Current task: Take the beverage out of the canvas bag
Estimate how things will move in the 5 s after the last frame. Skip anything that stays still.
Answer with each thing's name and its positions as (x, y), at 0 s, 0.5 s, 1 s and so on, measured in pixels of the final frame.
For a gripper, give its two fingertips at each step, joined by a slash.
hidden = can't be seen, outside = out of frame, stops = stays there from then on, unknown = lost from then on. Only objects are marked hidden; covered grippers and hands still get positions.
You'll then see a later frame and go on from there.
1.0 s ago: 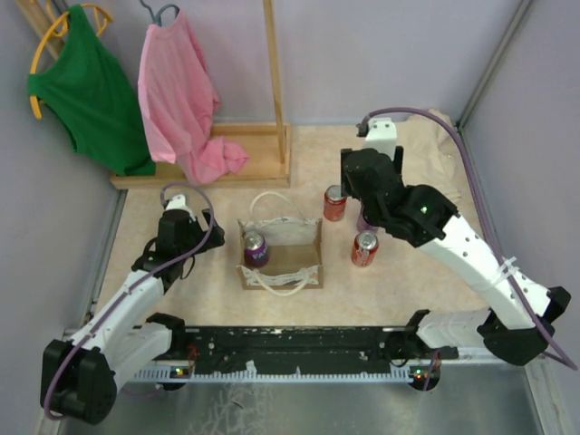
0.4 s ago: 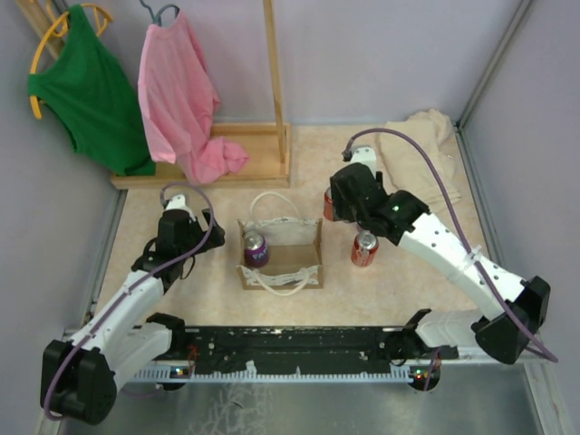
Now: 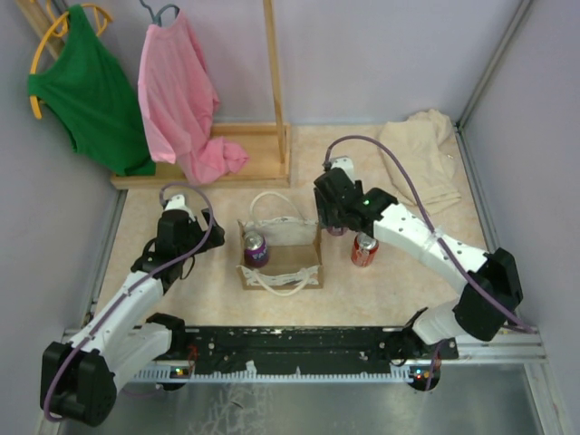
purple soda can: (337, 220) (338, 230) (334, 232) (333, 232) (333, 232) (333, 232) hidden hidden hidden (333, 232) (333, 232)
robot's right gripper: (327, 217)/(349, 213) (329, 227)/(351, 224) (324, 230)/(345, 227) (322, 229)/(345, 228) (322, 216)/(349, 213) (300, 201)/(328, 196) (258, 228)/(278, 219) (248, 243)/(269, 232) (239, 247)/(266, 233) (242, 252)/(270, 237) (245, 250)/(264, 240)

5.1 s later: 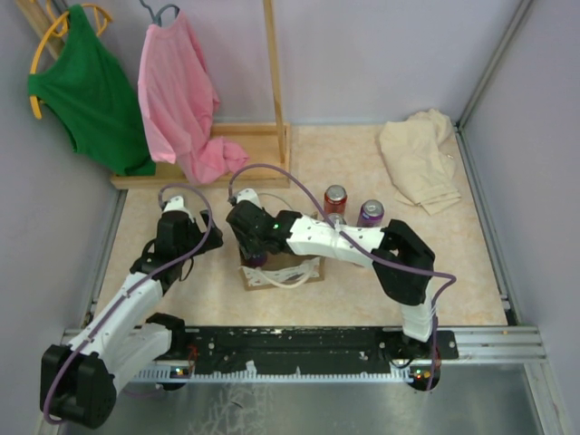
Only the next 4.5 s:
purple soda can: (256, 249) (262, 247) hidden hidden hidden hidden (391, 237) stops
robot's right gripper: (248, 248)/(261, 241) (250, 249)/(268, 238) (246, 221)/(266, 210) (293, 175)/(318, 168) (385, 185)/(410, 190) (389, 223)/(411, 229) (385, 227)/(406, 234) (380, 227)/(406, 237) (383, 223)/(414, 237) (400, 206)/(433, 223)

